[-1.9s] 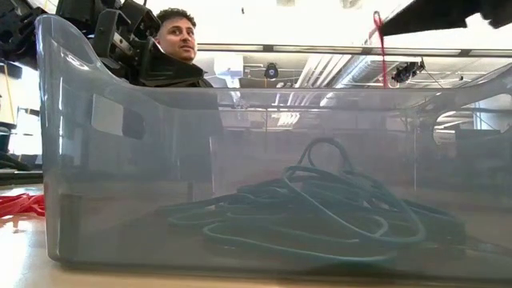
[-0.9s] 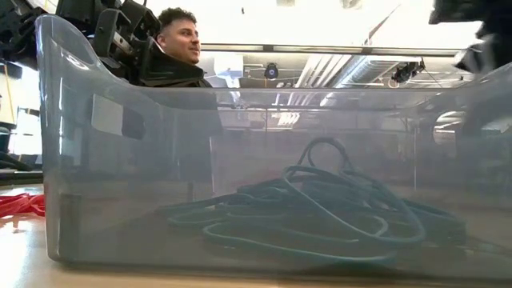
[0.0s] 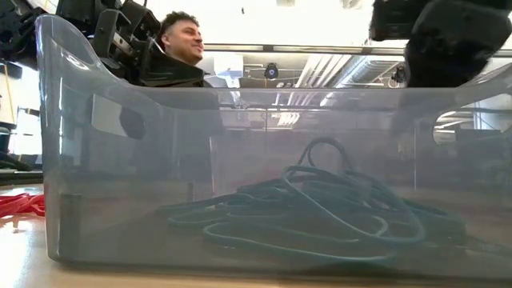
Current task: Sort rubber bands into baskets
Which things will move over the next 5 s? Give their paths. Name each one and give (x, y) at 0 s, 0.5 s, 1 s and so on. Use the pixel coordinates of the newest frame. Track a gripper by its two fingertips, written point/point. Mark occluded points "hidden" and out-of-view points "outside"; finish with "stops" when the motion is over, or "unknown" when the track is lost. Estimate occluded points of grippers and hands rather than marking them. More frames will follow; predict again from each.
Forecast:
robot's right gripper: (394, 131)/(393, 132) (362, 176)/(360, 176) (363, 196)/(361, 195) (346, 174)/(346, 175) (322, 106)/(322, 106) (298, 66)/(298, 66) (268, 106)/(268, 106) (268, 149)/(268, 147) (274, 108)/(274, 108) (306, 71)/(306, 71) (330, 90)/(330, 90)

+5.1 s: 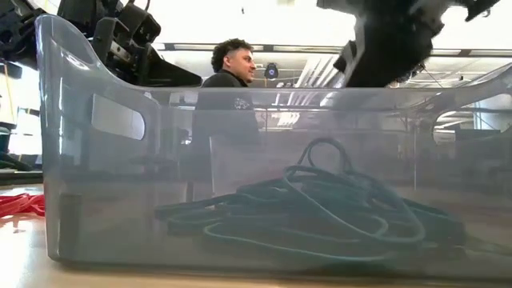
robot's right gripper: (337, 108)/(337, 108) (447, 111)/(447, 112) outside/(510, 172) outside/(509, 200) outside (446, 154)/(446, 154) (446, 131)/(445, 131) (481, 181)/(474, 180) (489, 211)/(484, 209) (451, 181)/(450, 181) (374, 120)/(374, 120)

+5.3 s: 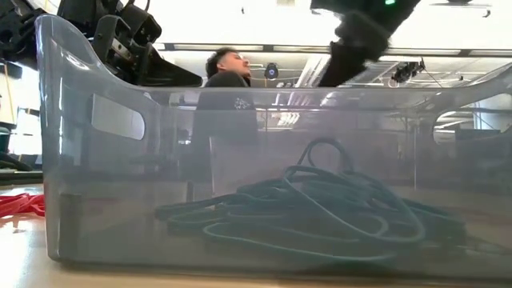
robot's left gripper: (204, 67)/(204, 67) (204, 67)/(204, 67) (204, 67)/(204, 67) (205, 68)/(205, 68) (204, 68)/(204, 68) (184, 73)/(184, 73) (120, 84)/(118, 83) (77, 140)/(48, 140) (75, 174)/(43, 178) (73, 177)/(53, 180) (86, 157)/(86, 157)
robot's right gripper: (316, 97)/(316, 97) (272, 102)/(272, 102) (268, 138)/(268, 138) (264, 148)/(265, 147) (266, 129)/(266, 128) (276, 84)/(276, 84) (296, 74)/(296, 74) (303, 67)/(303, 67) (304, 69)/(304, 69) (305, 72)/(305, 72) (306, 73)/(306, 73)

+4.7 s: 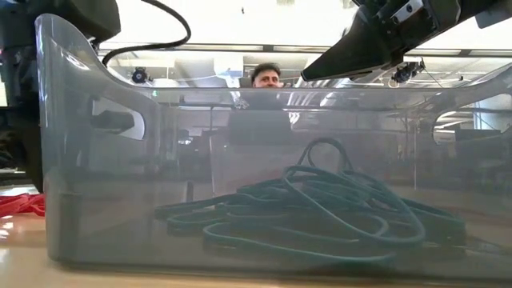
robot's left gripper: (64, 180)/(57, 181) (108, 137)/(108, 137) (190, 86)/(190, 86) (248, 103)/(248, 103) (256, 123)/(256, 123) (253, 112)/(249, 112) (262, 71)/(256, 67) (269, 70)/(263, 64) (135, 72)/(111, 58) (5, 85)/outside outside
robot's right gripper: (306, 73)/(306, 73) (305, 73)/(305, 73) (307, 80)/(307, 80) (307, 81)/(307, 81) (309, 84)/(309, 84) (309, 84)/(309, 84) (309, 84)/(309, 84) (309, 85)/(309, 85) (301, 92)/(301, 92) stops

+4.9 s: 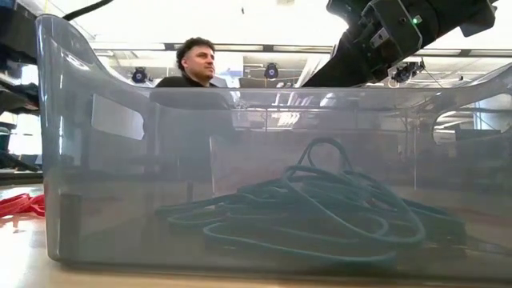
robot's left gripper: outside outside outside outside (28, 120)/(28, 120) (142, 82)/(142, 82) (227, 81)/(227, 81) (277, 106)/(277, 106) (284, 127)/(284, 127) (288, 120)/(287, 120) (289, 73)/(289, 73)
robot's right gripper: (300, 91)/(300, 91) (300, 91)/(300, 91) (300, 91)/(300, 91) (300, 91)/(300, 91) (300, 91)/(300, 91) (295, 81)/(295, 81) (297, 80)/(297, 80) (332, 55)/(332, 55) (338, 54)/(338, 54) (335, 65)/(335, 65) (338, 71)/(338, 71)

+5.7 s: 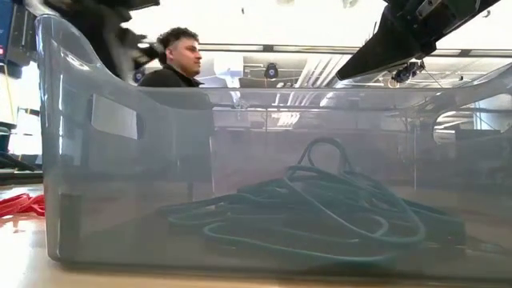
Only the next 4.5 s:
red rubber band: (21, 206) (21, 206) (21, 206) (22, 202) (34, 173) (112, 82) (186, 63) (250, 91) hidden hidden
robot's left gripper: (133, 70)/(133, 70) (60, 103)/(52, 101) (68, 169)/(50, 172) (45, 175)/(43, 175) (96, 73)/(96, 73) (138, 5)/(138, 5) (194, 6)/(194, 6) (251, 41)/(251, 41) (259, 95)/(259, 95) (259, 122)/(259, 122)

